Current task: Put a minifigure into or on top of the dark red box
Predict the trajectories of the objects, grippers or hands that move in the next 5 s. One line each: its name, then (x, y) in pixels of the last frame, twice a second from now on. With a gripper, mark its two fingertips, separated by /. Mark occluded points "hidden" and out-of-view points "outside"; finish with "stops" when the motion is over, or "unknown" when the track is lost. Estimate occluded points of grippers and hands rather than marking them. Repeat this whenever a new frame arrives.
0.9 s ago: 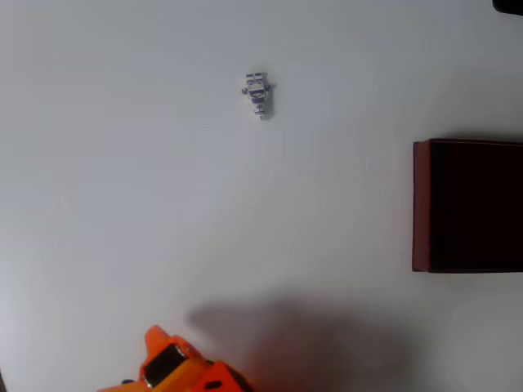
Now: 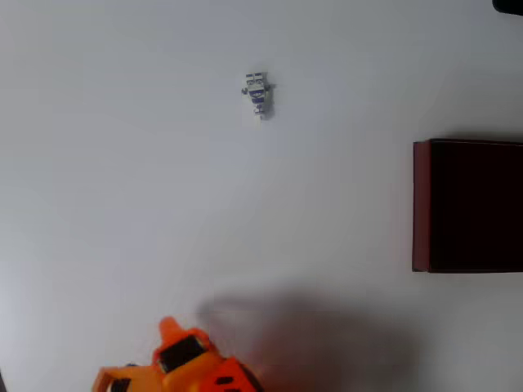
gripper: (169, 325)/(168, 324) (205, 295)/(219, 281) (199, 237)/(225, 228) (235, 171)/(265, 164) (245, 124)/(276, 116) (267, 118)/(297, 112) (249, 107)/(279, 102) (248, 103)/(270, 100) (248, 104)/(264, 102) (256, 97)/(273, 93) (394, 126)/(412, 121)

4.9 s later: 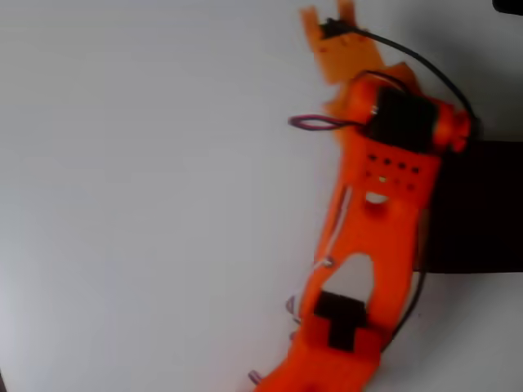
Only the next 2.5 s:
gripper: (354, 107)/(371, 101) (493, 194)/(511, 191) (482, 233)/(500, 230) (447, 219)/(476, 211) (364, 220)/(364, 219) (137, 308)/(137, 308)

